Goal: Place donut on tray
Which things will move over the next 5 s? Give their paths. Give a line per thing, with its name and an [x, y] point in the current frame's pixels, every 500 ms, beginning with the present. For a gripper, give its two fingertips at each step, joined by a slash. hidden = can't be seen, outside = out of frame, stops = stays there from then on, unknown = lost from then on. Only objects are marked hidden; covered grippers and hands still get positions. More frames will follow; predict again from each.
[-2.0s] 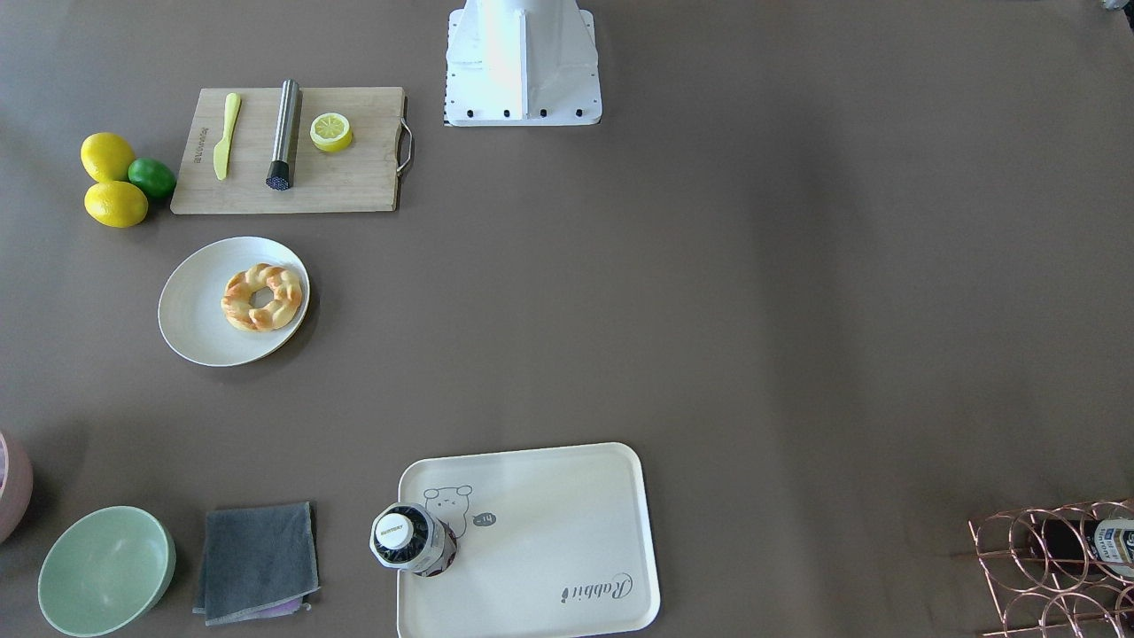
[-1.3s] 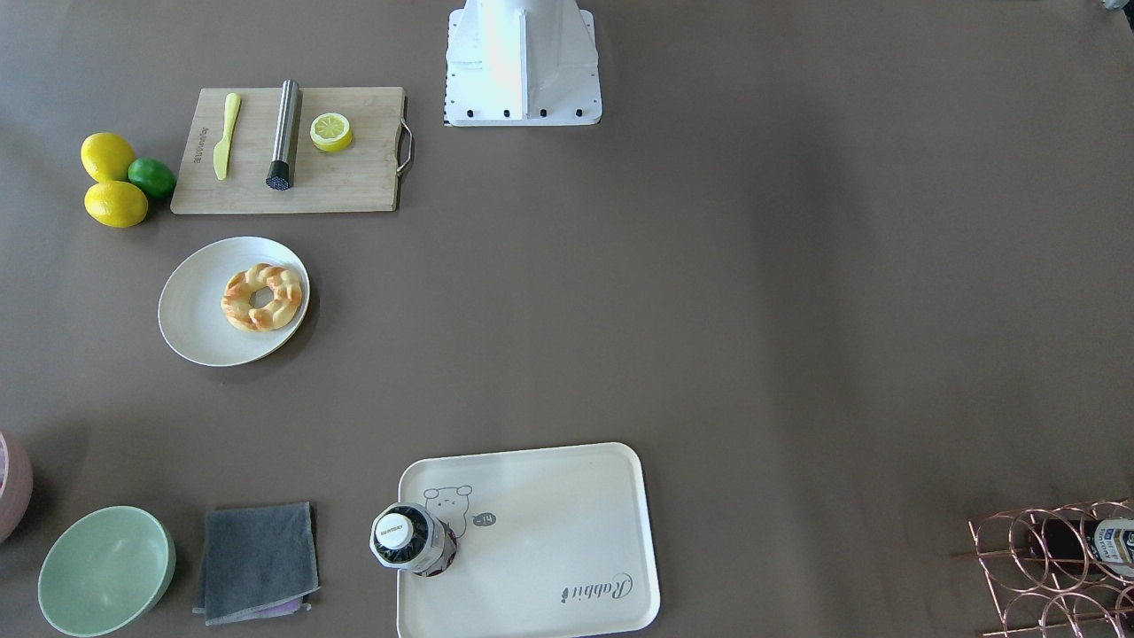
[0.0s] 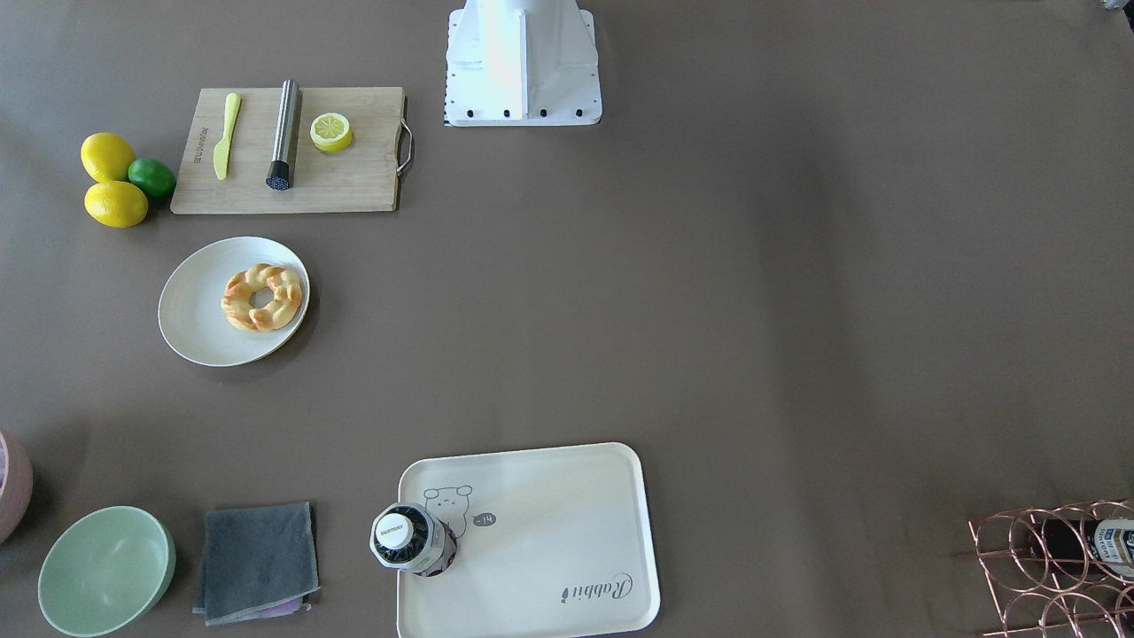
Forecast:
white round plate: [234, 301] [234, 301] [234, 301] [234, 301] [234, 301] [234, 301] [234, 301] [236, 298] [241, 294] [308, 297] [424, 285]
golden twisted donut: [262, 298] [262, 298] [262, 298] [262, 298] [262, 298] [262, 298] [262, 298] [264, 293] [269, 289] [336, 292] [450, 282]
robot's left gripper: outside outside outside outside outside outside/[1117, 266] outside/[1109, 268] outside/[1107, 266] outside/[1105, 263] outside/[1105, 261] [1117, 291]/[1061, 276]
robot's right gripper: outside outside outside outside [13, 275]/outside [131, 283]/[61, 299] [172, 286]/[113, 293] [188, 298]/[143, 302] [181, 294]/[177, 295] [215, 291]/[213, 292] [364, 293]/[361, 293]

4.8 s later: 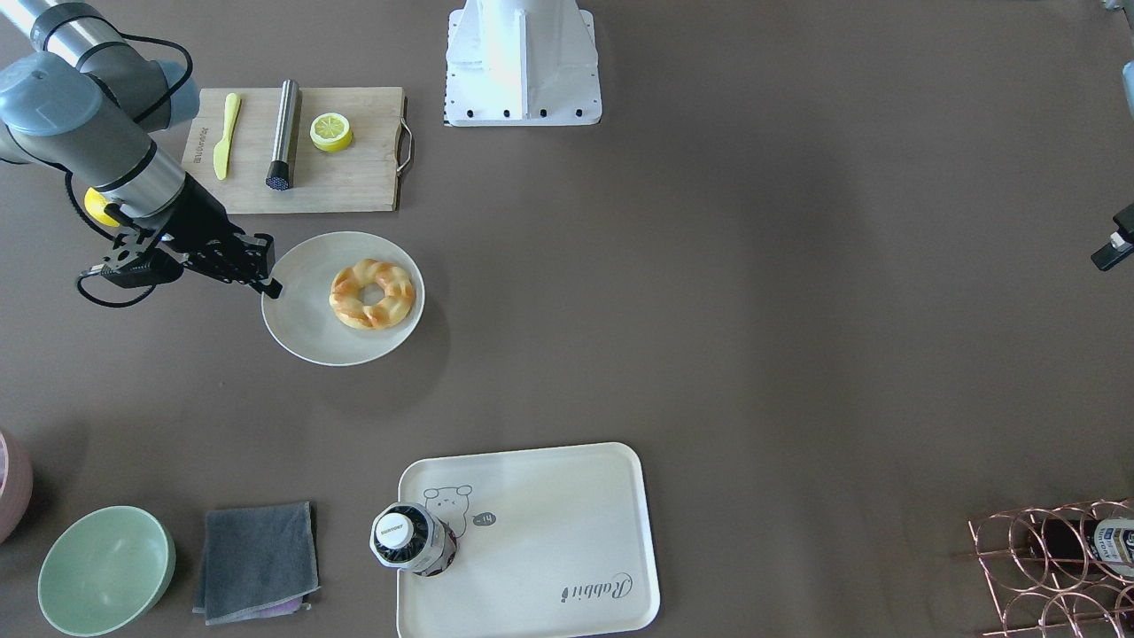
white round plate: [344, 298] [517, 270] [667, 247] [682, 253] [697, 258] [708, 263] [707, 268] [706, 273] stops
golden twisted donut: [372, 294] [540, 268] [686, 247] [701, 253] [717, 259] [728, 265] [727, 269] [725, 273] [725, 276] stops
robot's left gripper: outside/[1098, 267] [1057, 296]/[1004, 282] [925, 298]/[874, 285] [847, 294]/[794, 282] [820, 291]/[782, 282] [799, 283]/[775, 276] [794, 277]/[774, 271] [781, 272]/[780, 271] stops
robot's right gripper: [281, 295]/[278, 295] [473, 272]/[471, 272] [602, 229]/[599, 229] [633, 228]/[630, 227] [637, 232]/[634, 232] [635, 241]/[632, 241] [633, 247]/[630, 246] [634, 247]/[631, 246] [636, 245]/[632, 245] [650, 244]/[617, 241] [669, 227]/[600, 224]

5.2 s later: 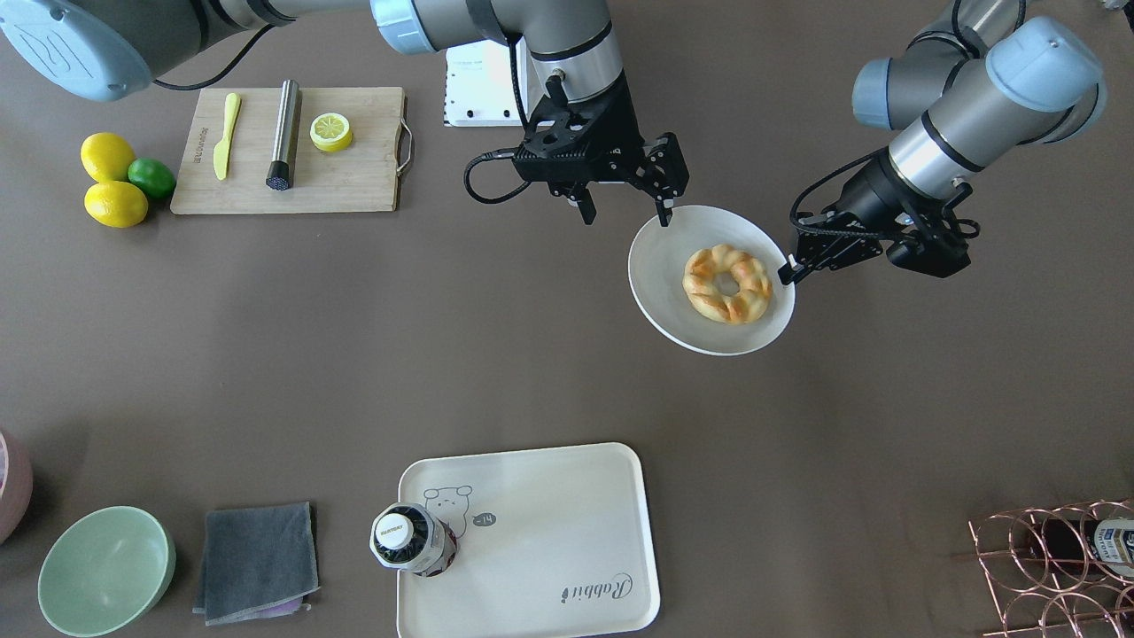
white round plate: [712, 280] [693, 380] [673, 479] [644, 546] [595, 550] [558, 553] stops
golden twisted donut: [726, 284] [708, 379] [690, 474] [662, 537] [613, 542] [576, 544] [576, 538] stops
robot's left gripper: [785, 284]/[784, 284] [774, 365]/[773, 365] [757, 460]/[756, 460] [708, 508]/[706, 509] [656, 517]/[654, 518] [626, 506]/[622, 508] [704, 461]/[657, 472] [890, 380]/[828, 382] outside/[1090, 304] outside outside
robot's right gripper: [663, 222]/[592, 221] [566, 229]/[495, 236] [426, 268]/[354, 284] [185, 301]/[108, 325] outside outside outside outside outside stops

